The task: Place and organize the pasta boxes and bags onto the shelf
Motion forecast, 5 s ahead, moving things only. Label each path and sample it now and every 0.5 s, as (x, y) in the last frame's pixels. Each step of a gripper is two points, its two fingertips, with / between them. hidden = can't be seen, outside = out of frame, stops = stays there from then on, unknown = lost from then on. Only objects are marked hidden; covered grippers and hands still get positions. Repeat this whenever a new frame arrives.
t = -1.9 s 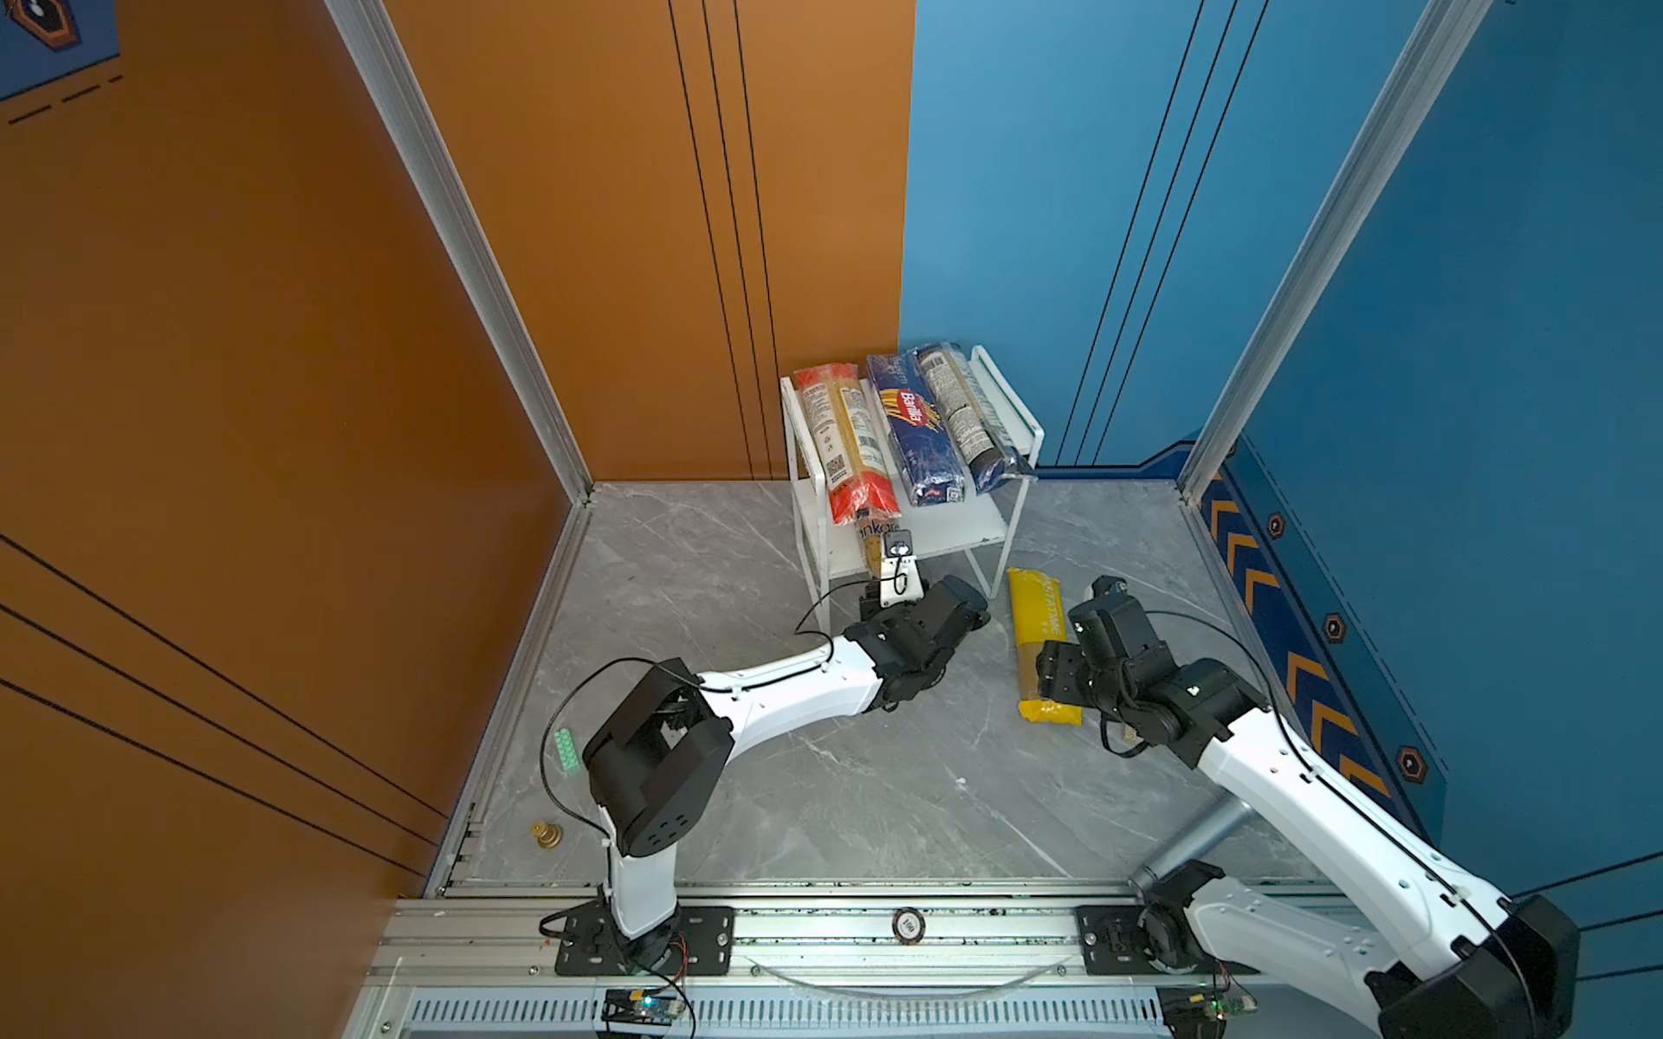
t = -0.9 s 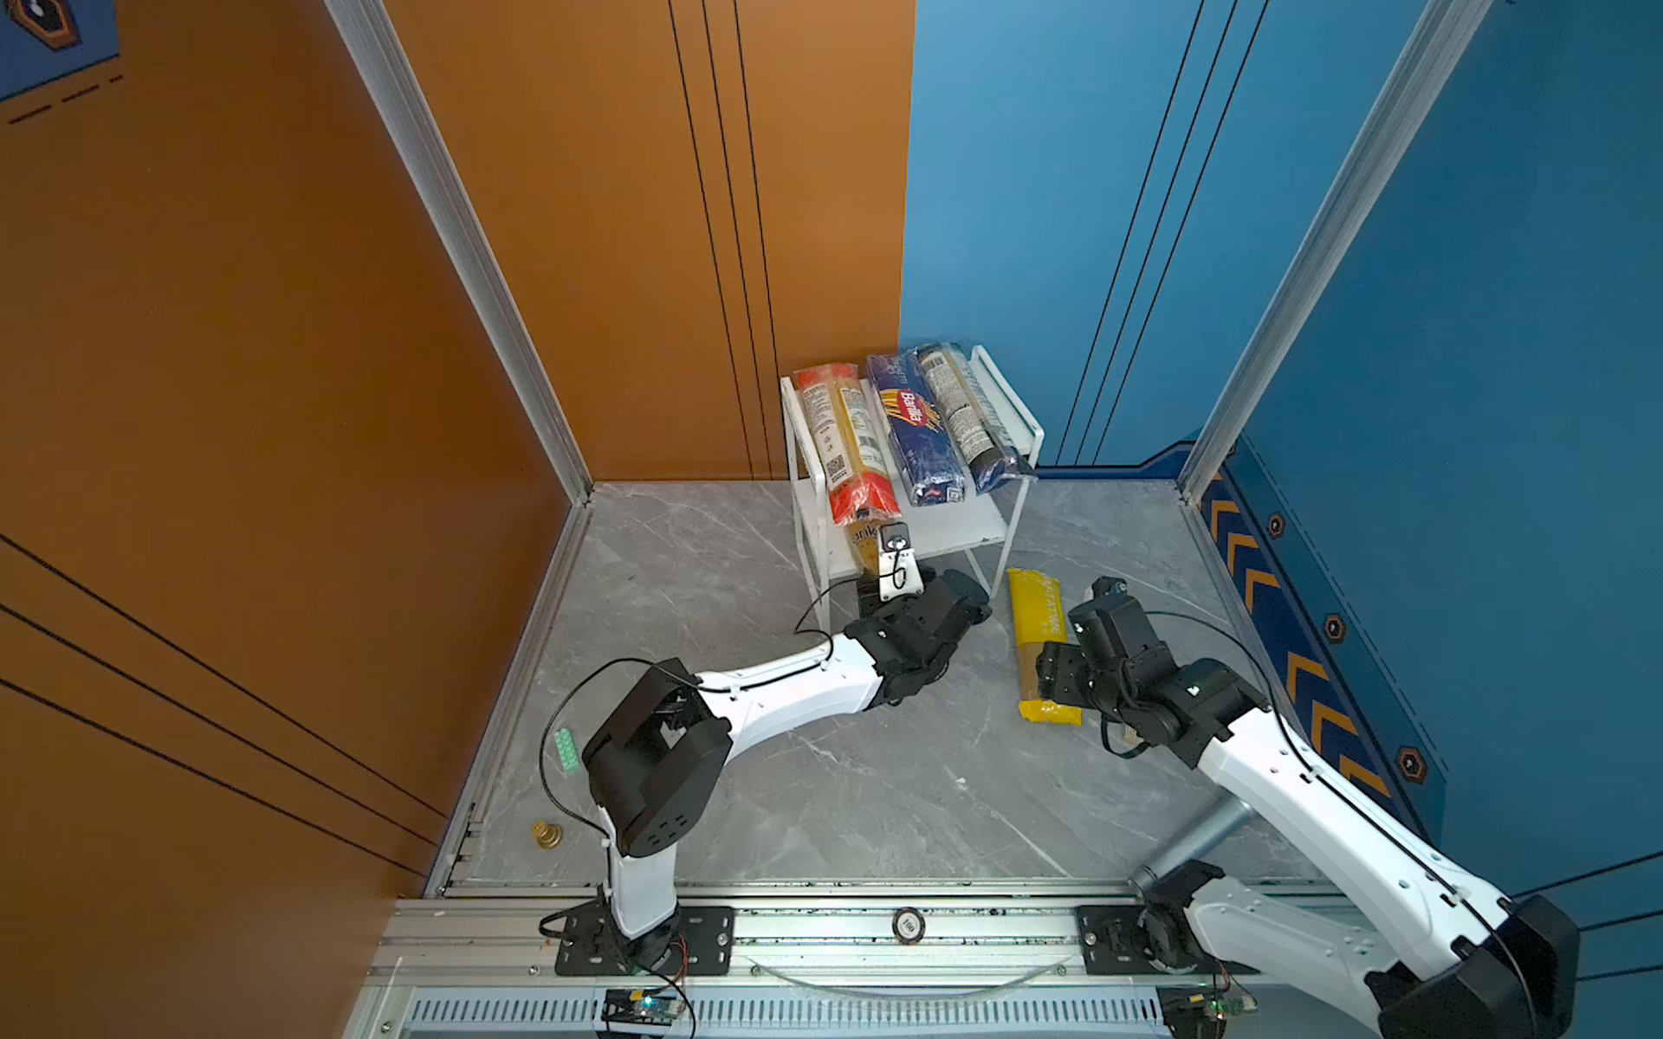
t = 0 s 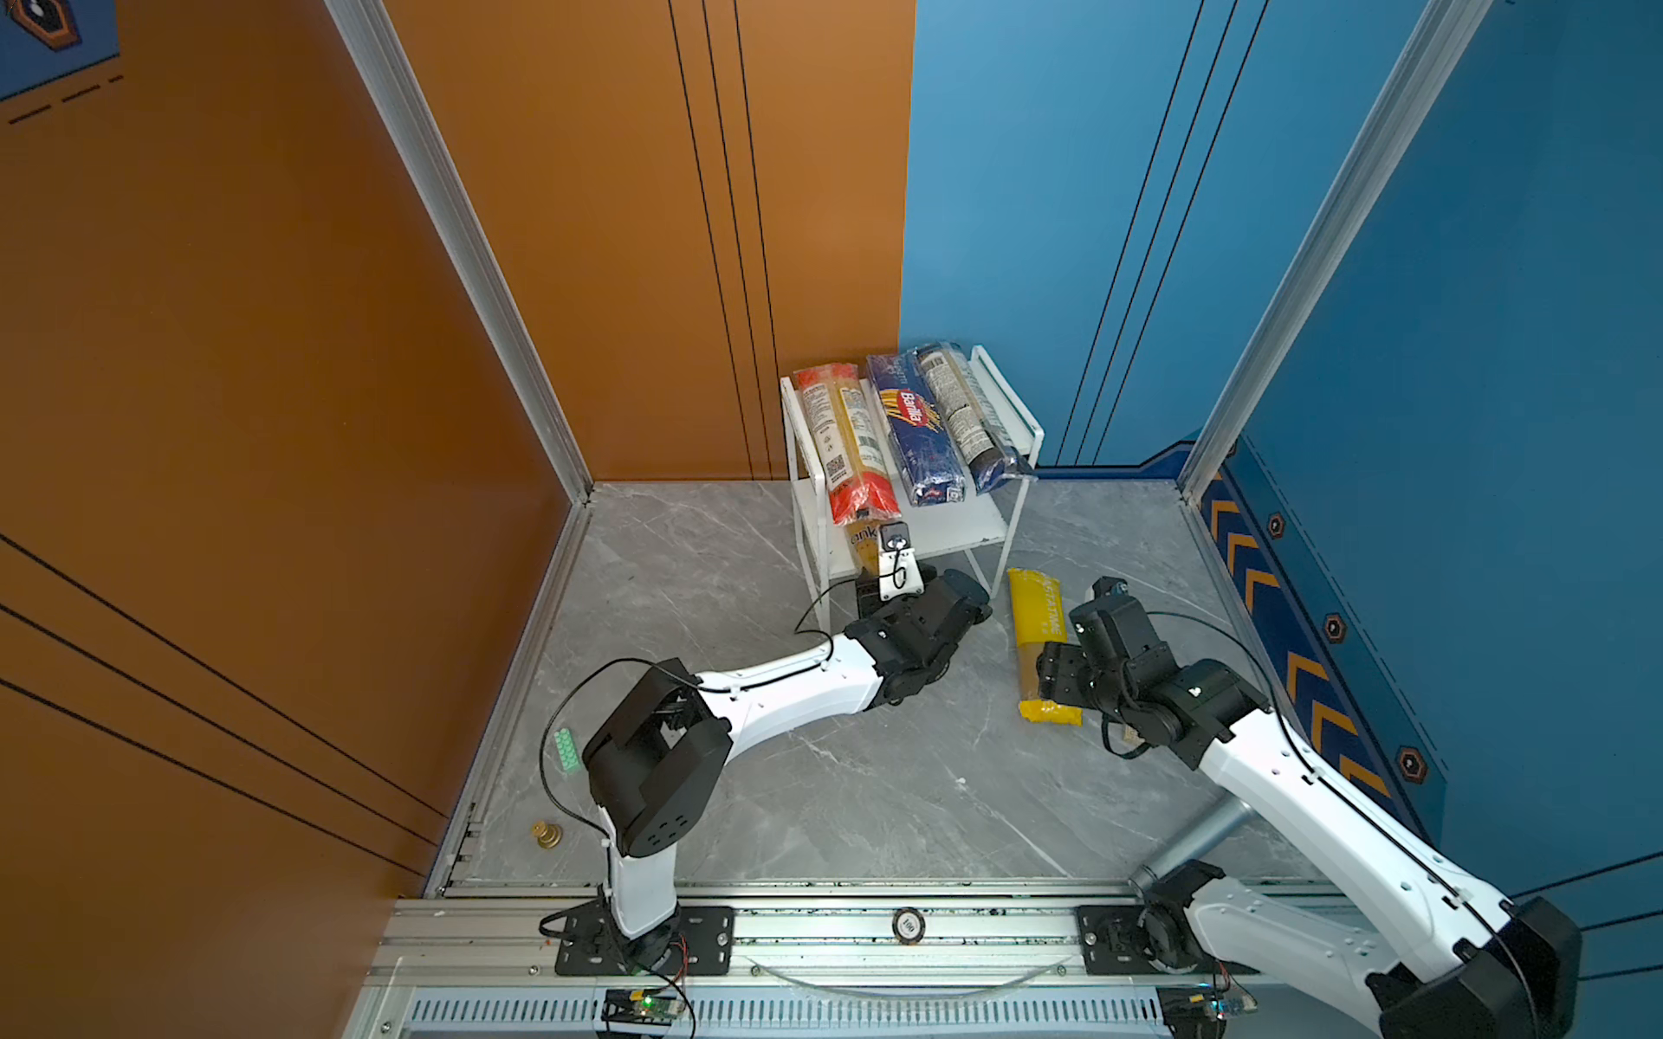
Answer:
robot's left gripper: (866, 569)/(908, 562) (868, 564)/(911, 556) (870, 567)/(914, 560) (872, 574)/(916, 568) (872, 589)/(918, 585) (843, 603)/(901, 599) (760, 628)/(826, 621) (736, 655)/(808, 646) (724, 664)/(800, 652) (722, 666)/(797, 652) (709, 671)/(781, 654)

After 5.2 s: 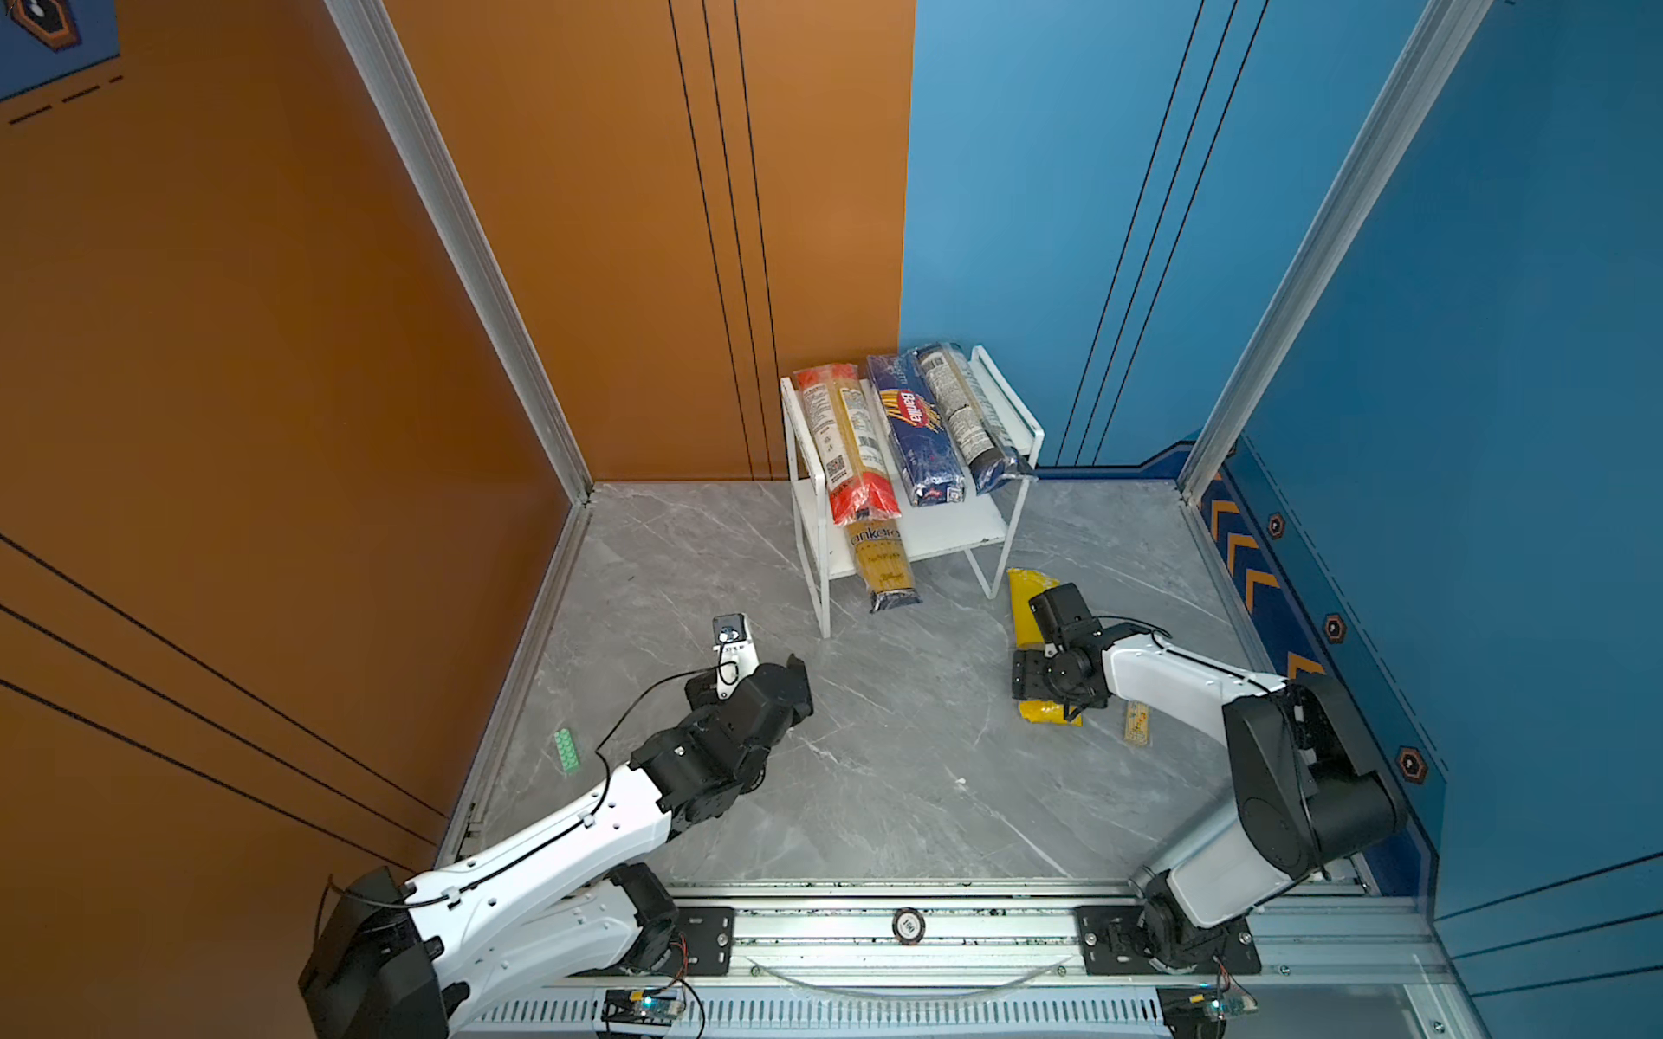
robot's left gripper: (721, 671)/(792, 659) (751, 660)/(819, 663) (762, 658)/(827, 666) (771, 669)/(832, 680) (777, 668)/(836, 680) (782, 672)/(840, 683) stops
robot's right gripper: (1020, 683)/(1073, 689) (1018, 682)/(1071, 688) (1014, 683)/(1066, 689) (1013, 681)/(1063, 687) (1015, 683)/(1060, 688) (1020, 684)/(1052, 688) (1023, 689)/(1048, 691) (1024, 702)/(1047, 704) stops

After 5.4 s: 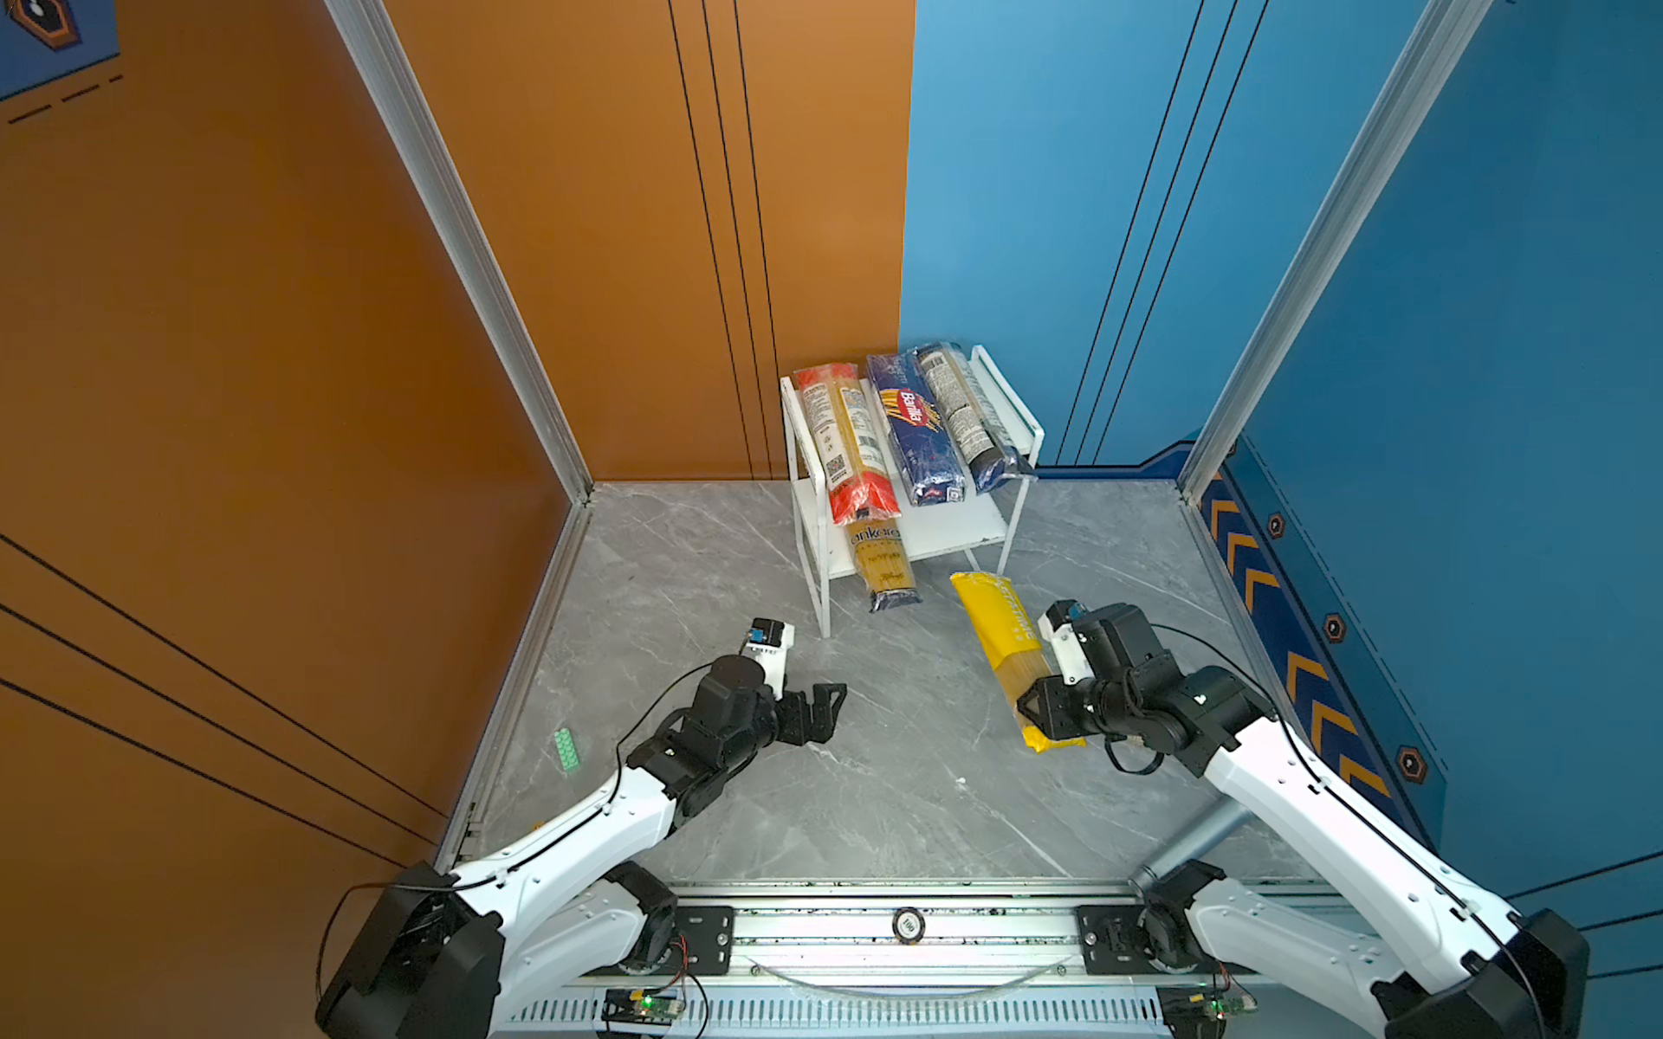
yellow spaghetti bag: (1019, 660) (1008, 652) (1006, 639) (997, 617) (991, 591) (985, 564) (977, 548) (972, 538) (974, 527) stops
robot's right gripper: (1024, 704)/(1046, 701) (1021, 698)/(1044, 692) (1021, 688)/(1044, 682) (1015, 665)/(1038, 659) (1002, 644)/(1025, 638) (992, 613)/(1015, 609) (984, 594)/(1006, 591) (976, 582)/(997, 579) (974, 563)/(996, 561) stops

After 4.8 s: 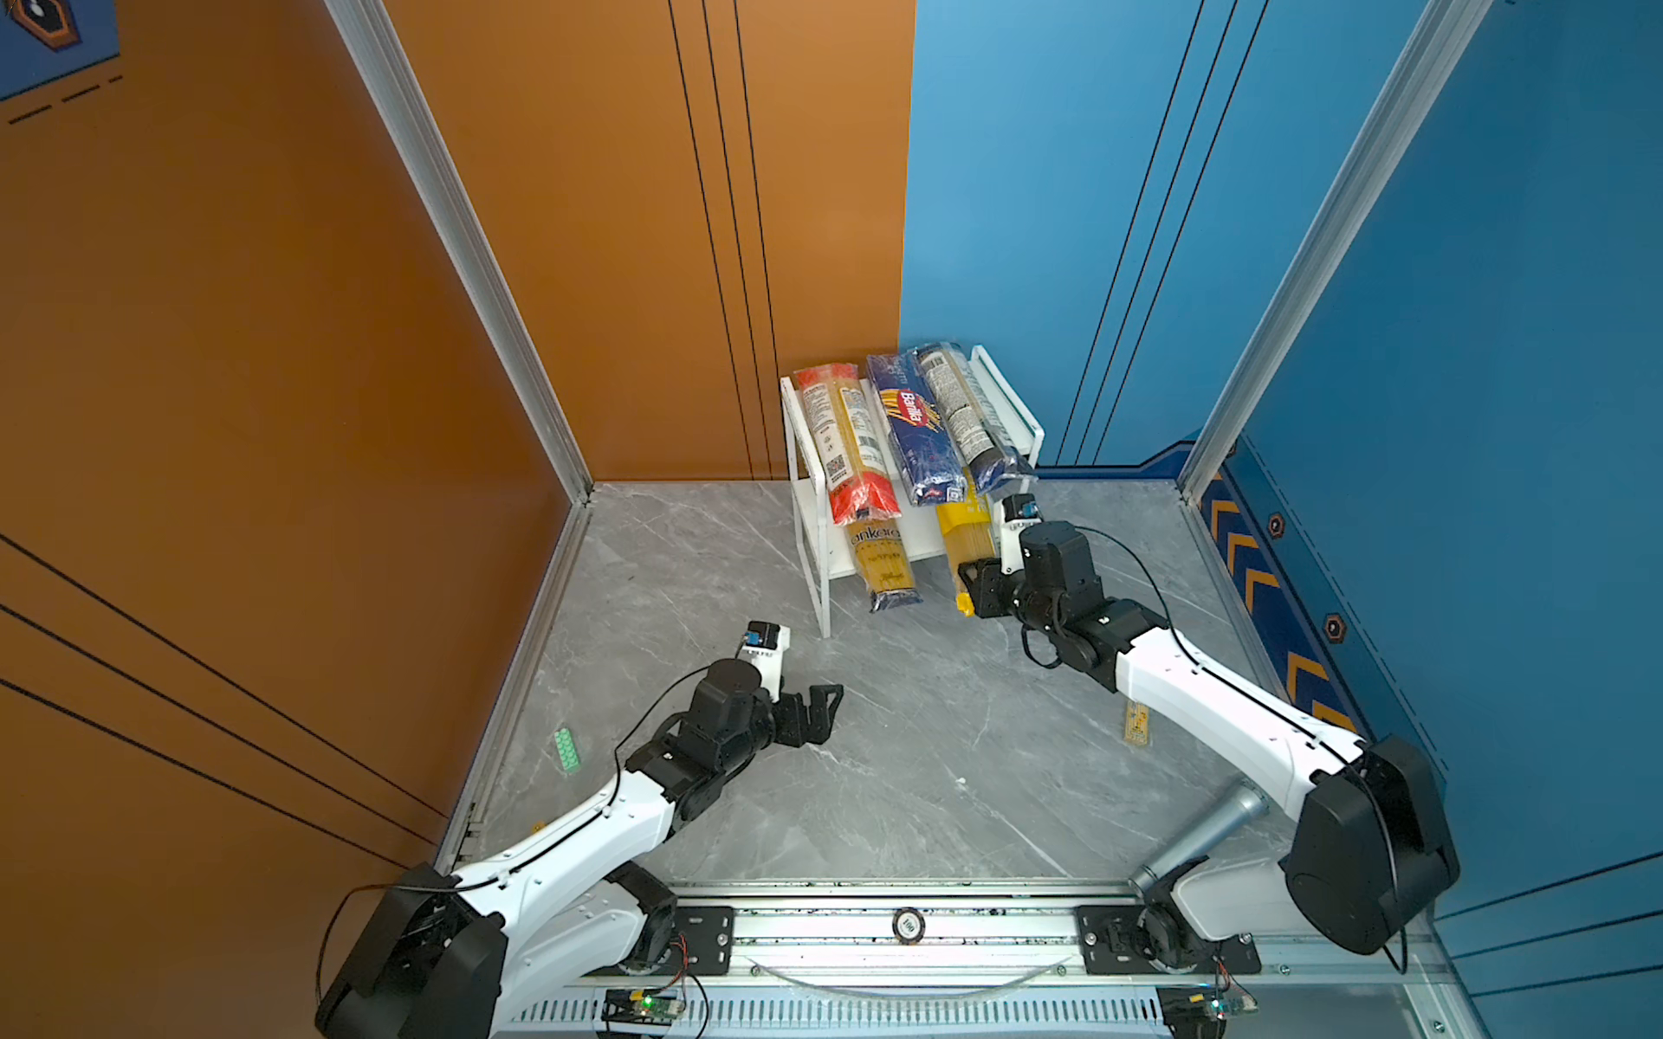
yellow spaghetti bag: (964, 530) (959, 527) (954, 525) (950, 524) (947, 521) (946, 519) stops
robot's right gripper: (966, 566)/(986, 564) (961, 560)/(981, 559) (955, 568)/(975, 567) (953, 560)/(973, 558) (951, 558)/(970, 557) (950, 556)/(969, 555) (950, 552)/(969, 551) stops

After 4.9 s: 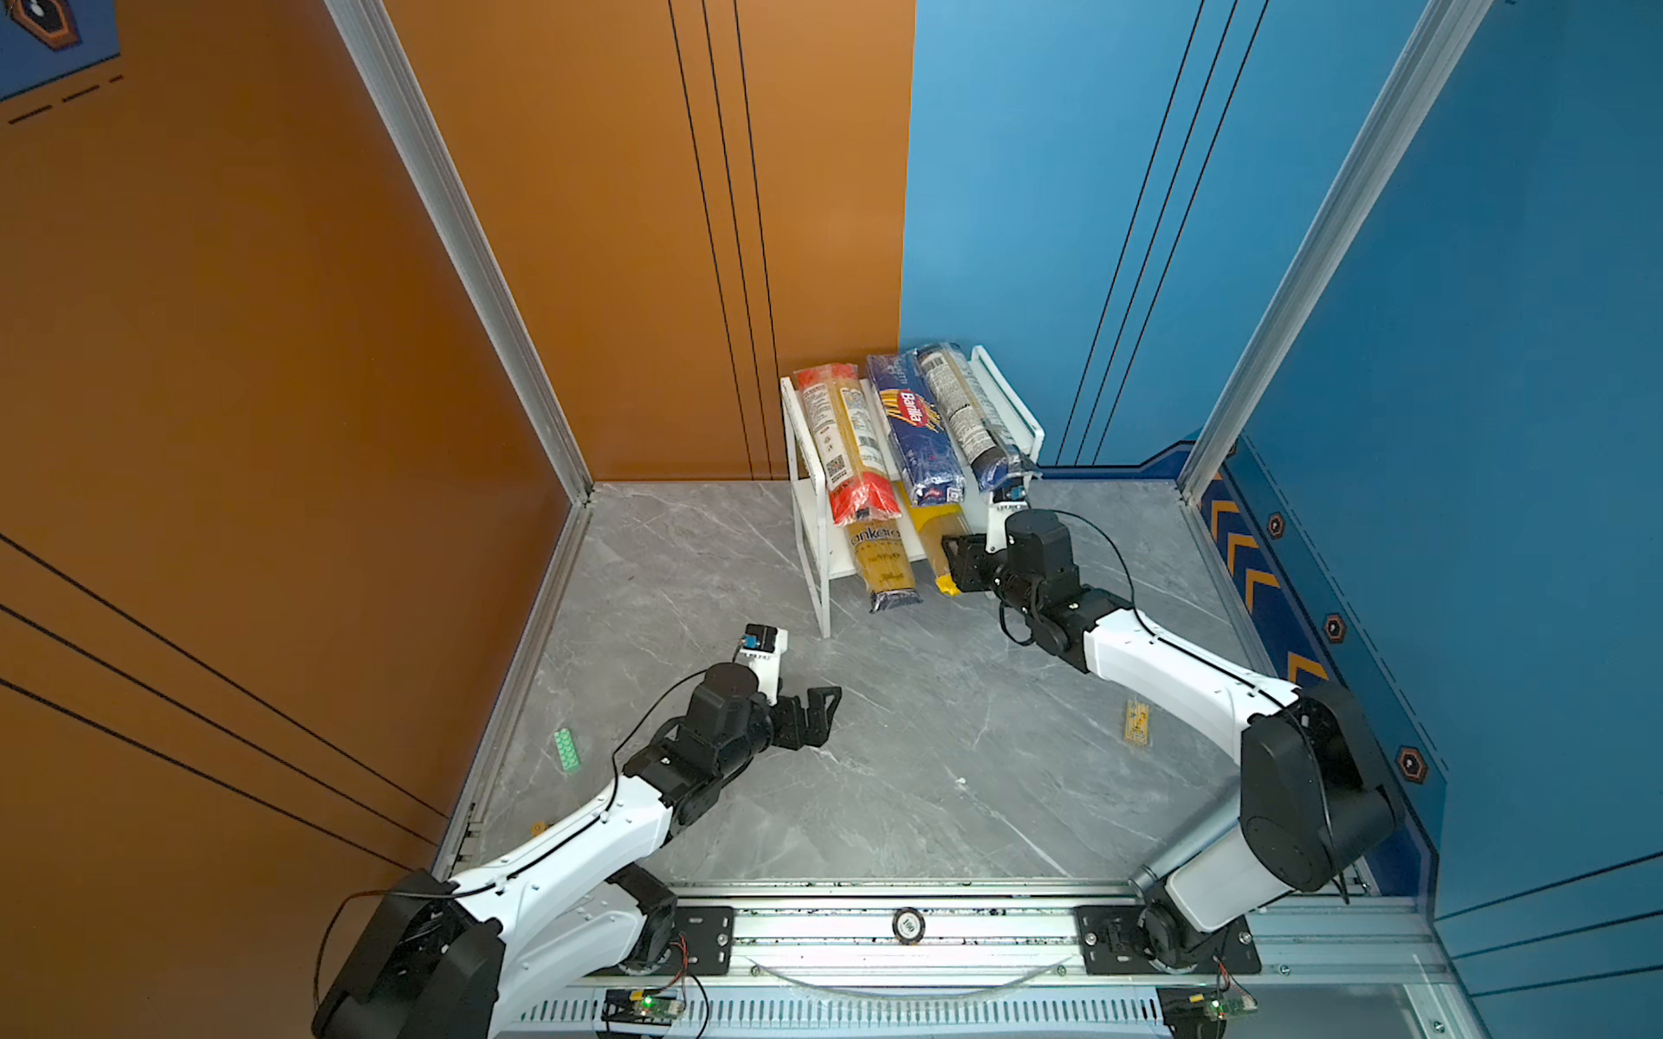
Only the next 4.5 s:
robot's left gripper: (783, 683)/(839, 692) (783, 683)/(839, 692) (783, 682)/(839, 692) (781, 678)/(838, 691) (770, 644)/(830, 663) (716, 616)/(779, 628) (641, 621)/(707, 617) (634, 640)/(696, 631) (640, 629)/(701, 623) (656, 629)/(717, 628)
robot's right gripper: (947, 539)/(975, 538) (953, 542)/(982, 541) (966, 556)/(996, 553) (1005, 582)/(1036, 577) (1058, 601)/(1091, 600) (1086, 617)/(1120, 618) stops

